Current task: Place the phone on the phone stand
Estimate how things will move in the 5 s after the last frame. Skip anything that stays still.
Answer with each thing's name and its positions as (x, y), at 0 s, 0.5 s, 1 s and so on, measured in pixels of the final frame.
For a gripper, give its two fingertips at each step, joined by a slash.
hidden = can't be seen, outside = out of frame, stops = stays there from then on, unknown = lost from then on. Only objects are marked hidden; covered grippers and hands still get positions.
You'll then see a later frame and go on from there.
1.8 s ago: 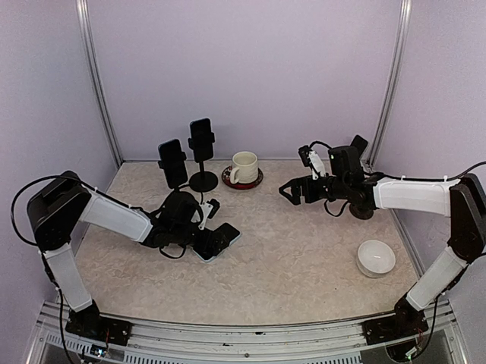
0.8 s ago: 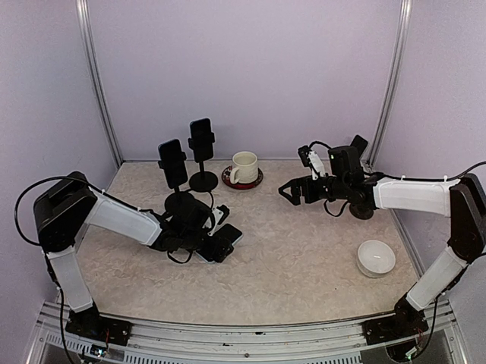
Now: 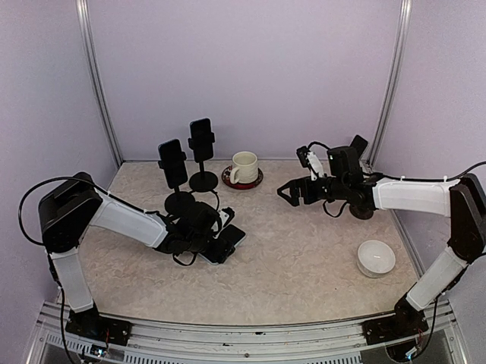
black phone with light blue case: (222, 244) (225, 248) (229, 246) (229, 239) (230, 236) (230, 233) stops
left gripper: (234, 249)/(216, 236) (235, 255)/(217, 242) (239, 254)/(220, 242) (239, 247)/(220, 235) (239, 243)/(220, 232) stops
right gripper: (276, 190)/(279, 189) (274, 196)/(277, 194) (261, 200)/(264, 198) (249, 204)/(252, 202) (243, 201)/(246, 199) (235, 203)/(237, 201) (228, 205)/(230, 202) stops

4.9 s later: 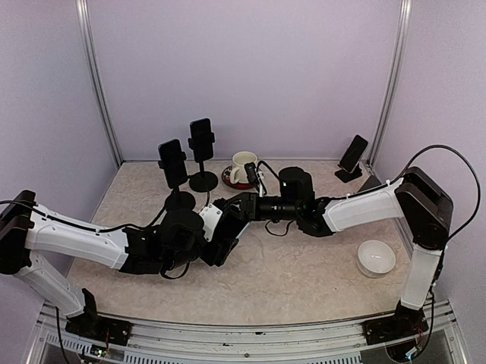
black phone with light blue case: (229, 231) (228, 231) (228, 231) (227, 230) (226, 228) (226, 226) (228, 229) (243, 229) (270, 211) (295, 204) (314, 201)
left gripper: (238, 240)/(219, 230) (237, 240)/(218, 230) (237, 240)/(218, 230) (237, 239)/(218, 229) (236, 236)/(217, 227) (237, 232)/(218, 224) (236, 230)/(217, 222) stops
right gripper: (225, 205)/(227, 202) (226, 204)/(228, 201) (226, 203)/(228, 200) (225, 202)/(227, 200) (225, 202)/(227, 199) (227, 201)/(228, 198) (229, 205)/(231, 202) (242, 205)/(244, 202) (275, 188)/(277, 186) (302, 182)/(304, 180) (321, 180)/(323, 178)

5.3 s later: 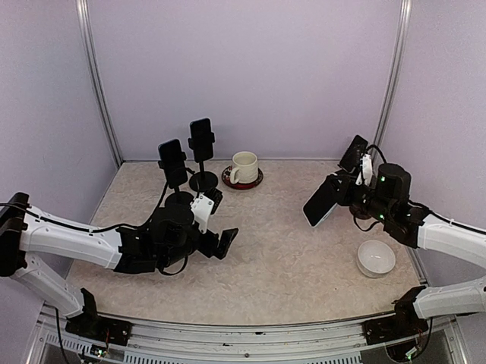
black phone with light blue case: (323, 200) (326, 204) (337, 203) (359, 198) (370, 190) (374, 183) (372, 181) (370, 181) stops
right gripper: (329, 180)/(332, 178) (331, 183)/(334, 180) (342, 184)/(345, 181) (362, 182)/(365, 179) (372, 171)/(375, 169) (378, 164)/(381, 161) (374, 162)/(377, 159) (372, 162)/(375, 160) (370, 162)/(373, 160) stops

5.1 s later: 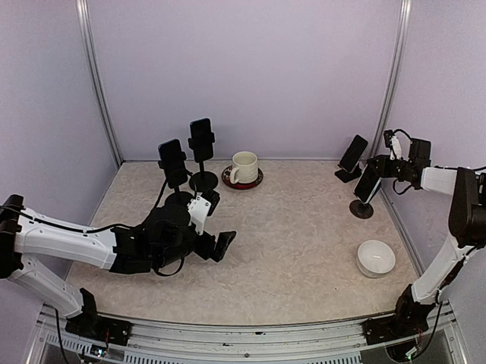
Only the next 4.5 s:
left gripper: (235, 232)/(215, 236) (235, 232)/(215, 236) (236, 232)/(216, 236) (237, 233)/(217, 237) (238, 234)/(218, 237) (236, 230)/(217, 233) (208, 192)/(193, 192) (182, 176)/(166, 177) (155, 177)/(138, 182) (148, 185)/(129, 189)
right gripper: (368, 162)/(371, 159) (366, 162)/(372, 158) (370, 157)/(377, 152) (373, 151)/(381, 146) (368, 148)/(377, 142) (342, 171)/(344, 160) (327, 201)/(319, 181) (342, 211)/(331, 184) (347, 224)/(336, 198) (354, 239)/(343, 211)

